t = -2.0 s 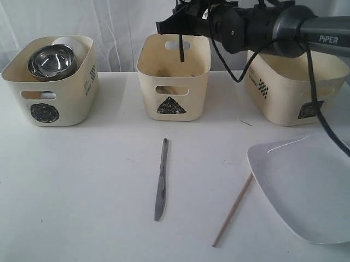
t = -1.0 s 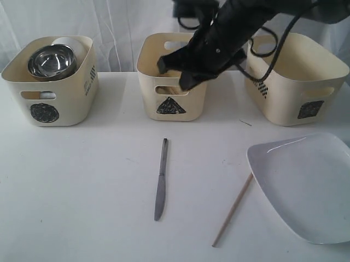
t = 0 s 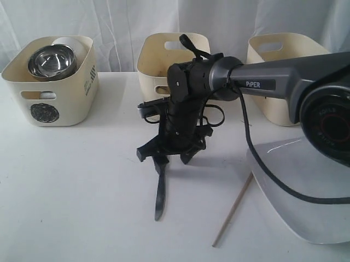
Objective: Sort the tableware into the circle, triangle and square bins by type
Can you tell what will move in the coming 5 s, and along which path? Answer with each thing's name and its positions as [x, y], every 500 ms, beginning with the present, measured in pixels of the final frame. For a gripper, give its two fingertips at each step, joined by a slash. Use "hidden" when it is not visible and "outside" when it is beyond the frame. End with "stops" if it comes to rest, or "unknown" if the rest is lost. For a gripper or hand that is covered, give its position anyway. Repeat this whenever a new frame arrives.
metal table knife: [162, 180] [194, 179] [191, 181] [161, 120] [156, 59] [166, 33] [172, 59] [180, 67] stops
wooden chopstick: [235, 207] [235, 207] [235, 207] [235, 207] [235, 207] [235, 207] [235, 207] [235, 207] [230, 205] [223, 201] [216, 197]
robot's right gripper: [162, 174]/[186, 163] [169, 178]/[188, 171] [179, 175]/[183, 172] [156, 126]/[161, 124] [152, 31]/[156, 32] [165, 4]/[169, 5] [163, 25]/[175, 29] [235, 95]/[235, 95] [211, 177]/[219, 177] [208, 203]/[237, 206] [209, 199]/[219, 200]

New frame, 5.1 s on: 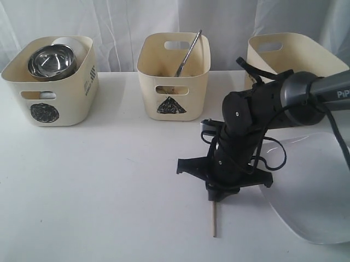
wooden chopstick: [214, 196] [194, 100] [176, 36] [168, 28] hidden hidden [173, 77] stops
white square plate: [316, 187] [316, 187] [316, 187] [316, 187] [316, 187] [316, 187] [316, 187] [315, 186] [309, 185] [293, 180] [268, 166]
robot's right gripper: [210, 197]/[216, 198] [198, 190]/[201, 190] [177, 15]/[180, 15] [165, 42]/[169, 42] [168, 46]/[176, 44] [300, 95]/[300, 95] outside outside outside outside [334, 181]/[335, 182]

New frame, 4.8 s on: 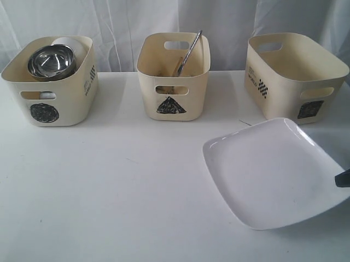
white square plate: [275, 173] [259, 154] [285, 0] [323, 0] [310, 45] [306, 64] stops
robot's right gripper: [336, 183]/[337, 185] [318, 161]/[319, 162] [342, 0]/[342, 3] outside outside outside outside outside outside outside outside

